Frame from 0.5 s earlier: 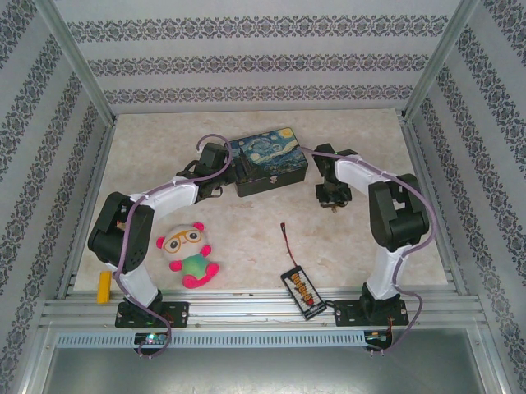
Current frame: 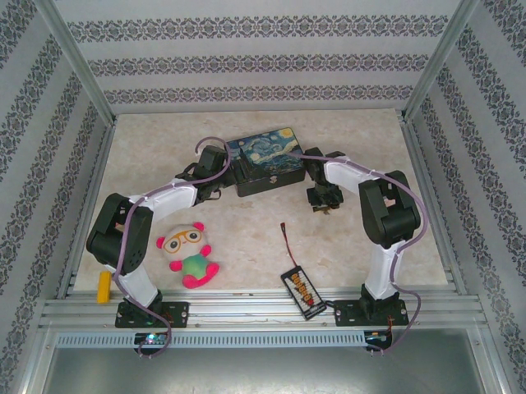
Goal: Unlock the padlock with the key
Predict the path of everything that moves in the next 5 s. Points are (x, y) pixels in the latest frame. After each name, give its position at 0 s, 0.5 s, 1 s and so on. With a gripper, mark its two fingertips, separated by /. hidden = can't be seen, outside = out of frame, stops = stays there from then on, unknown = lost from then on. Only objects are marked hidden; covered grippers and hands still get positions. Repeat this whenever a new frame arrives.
Starry Night tin box: (268, 162) (268, 162) (268, 162) (268, 162) (267, 169) (269, 178) stops
robot's left gripper: (217, 179)/(241, 170) (217, 178)/(241, 169) (219, 178)/(242, 168) (226, 174)/(249, 164) (230, 174)/(246, 168) (232, 189)/(249, 183) (232, 189)/(251, 181) (201, 171)/(226, 162) (146, 189)/(177, 180) (135, 191)/(166, 182) (143, 189)/(172, 184)
robot's right gripper: (320, 210)/(329, 209) (316, 206)/(331, 204) (315, 168)/(327, 170) (301, 156)/(311, 158) (298, 169)/(304, 170) (301, 188)/(308, 190) (301, 187)/(312, 190) (319, 174)/(338, 178) (342, 181)/(373, 185) (350, 191)/(382, 193) (351, 186)/(383, 188)

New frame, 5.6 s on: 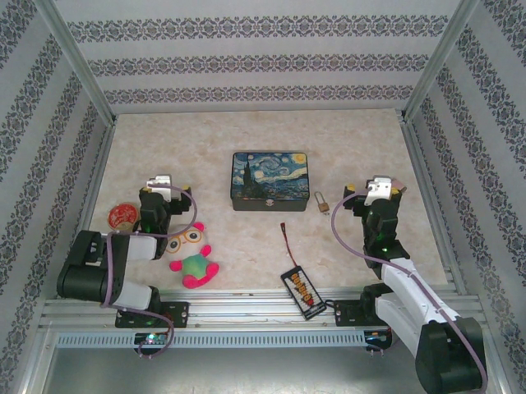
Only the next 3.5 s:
robot's right gripper: (354, 185)/(386, 188) (356, 185)/(388, 188) (354, 186)/(383, 190) (351, 179)/(380, 184) (347, 182)/(375, 185) (336, 177)/(363, 175) (341, 176)/(369, 177) (345, 176)/(373, 178)

